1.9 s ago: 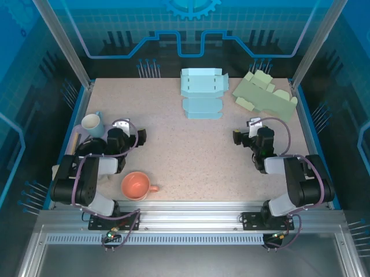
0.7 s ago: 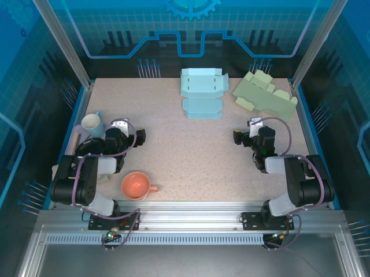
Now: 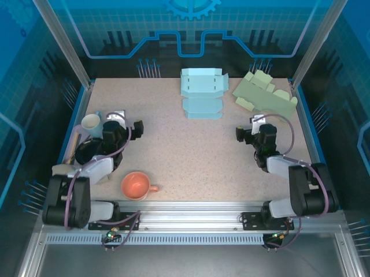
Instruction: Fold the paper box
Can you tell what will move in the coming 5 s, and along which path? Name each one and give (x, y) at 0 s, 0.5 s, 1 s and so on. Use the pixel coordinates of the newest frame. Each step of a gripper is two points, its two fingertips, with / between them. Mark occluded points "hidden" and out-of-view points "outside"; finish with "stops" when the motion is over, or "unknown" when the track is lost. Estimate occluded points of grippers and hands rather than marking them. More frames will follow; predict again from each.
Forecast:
light blue paper box: (203, 93) (203, 93) (203, 93) (203, 93) (207, 106) (211, 119) (212, 124) (212, 126) (215, 129) (208, 132) (198, 136)
robot's left gripper: (118, 123)/(138, 121) (107, 118)/(125, 107) (127, 117)/(143, 107) (141, 119)/(157, 111) (148, 120)/(165, 113) (161, 120)/(177, 114) (174, 117)/(190, 114) (186, 108)/(200, 107) (193, 110)/(194, 110) (186, 118)/(186, 118) (173, 122)/(173, 122)
robot's right gripper: (240, 127)/(260, 125) (231, 95)/(253, 96) (194, 96)/(211, 94) (192, 106)/(209, 104) (196, 114)/(213, 112) (198, 143)/(216, 139) (207, 138)/(228, 134) (226, 136)/(247, 134) (232, 137)/(251, 136) (217, 126)/(235, 121) (207, 111)/(213, 100)

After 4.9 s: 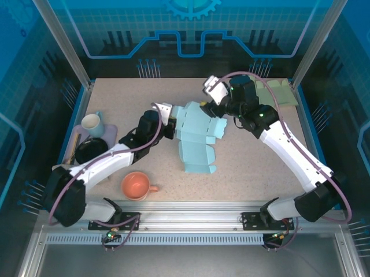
light blue paper box: (198, 135) (197, 140) (202, 148) (202, 148) (202, 148) (200, 145) (199, 141) stops
robot's left gripper: (174, 118)/(174, 119) (172, 123)/(172, 123) (178, 128)/(178, 128) (178, 128)/(178, 128) (177, 128)/(178, 128) (176, 127)/(177, 127) (164, 120)/(171, 123) (169, 120)/(177, 122) (191, 122)/(199, 126) (182, 116)/(192, 117) (183, 114)/(193, 115)
robot's right gripper: (203, 103)/(214, 90) (215, 125)/(218, 114) (220, 123)/(223, 112) (219, 127)/(221, 117) (219, 129)/(221, 120) (220, 127)/(221, 122) (221, 122)/(221, 122) stops

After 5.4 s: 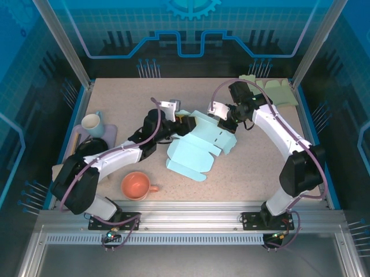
robot's left gripper: (188, 117)/(196, 119) (196, 117)/(204, 119) (179, 126)/(190, 128) (175, 131)/(188, 134) (170, 134)/(183, 135) (181, 137)/(191, 139) (183, 139)/(194, 141) (168, 144)/(181, 147) (154, 138)/(168, 140) (162, 140)/(174, 143) (164, 141)/(175, 145)
robot's right gripper: (219, 125)/(219, 125) (219, 126)/(219, 126) (218, 127)/(218, 127) (218, 128)/(218, 128) (218, 127)/(218, 127) (219, 127)/(219, 127) (219, 125)/(219, 125) (218, 123)/(218, 123) (213, 121)/(213, 121) stops

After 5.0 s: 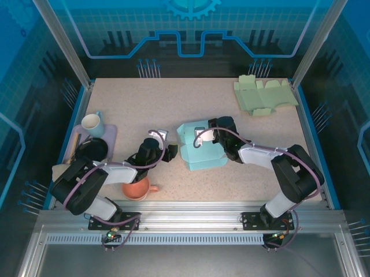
robot's left gripper: (164, 141)/(175, 145) (168, 137)/(179, 141) (172, 135)/(182, 138) (174, 137)/(184, 140) (176, 136)/(185, 139) (179, 133)/(188, 135) (178, 128)/(185, 130) (176, 128)/(177, 128) (173, 128)/(178, 128) (169, 131)/(182, 133) (173, 130)/(182, 132)

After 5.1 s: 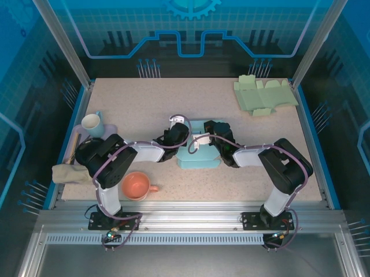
robot's right gripper: (206, 123)/(206, 123) (208, 124)/(208, 121) (210, 124)/(210, 119) (213, 116)/(217, 109) (220, 113)/(235, 102) (230, 105)/(252, 108) (209, 120)/(228, 123) (199, 120)/(216, 124) (199, 120)/(210, 125) (204, 125)/(215, 131) (208, 134)/(219, 136)

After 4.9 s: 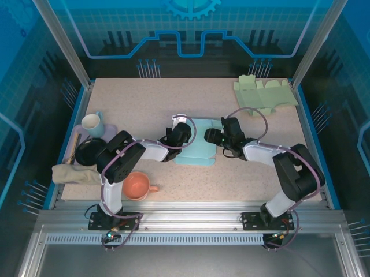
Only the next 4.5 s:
robot's right gripper: (208, 134)/(218, 137) (211, 136)/(222, 138) (205, 131)/(215, 132) (199, 133)/(208, 134) (209, 131)/(220, 132) (232, 131)/(244, 133) (232, 126)/(243, 129) (224, 127)/(236, 129) (222, 132)/(234, 135) (220, 134)/(232, 135)

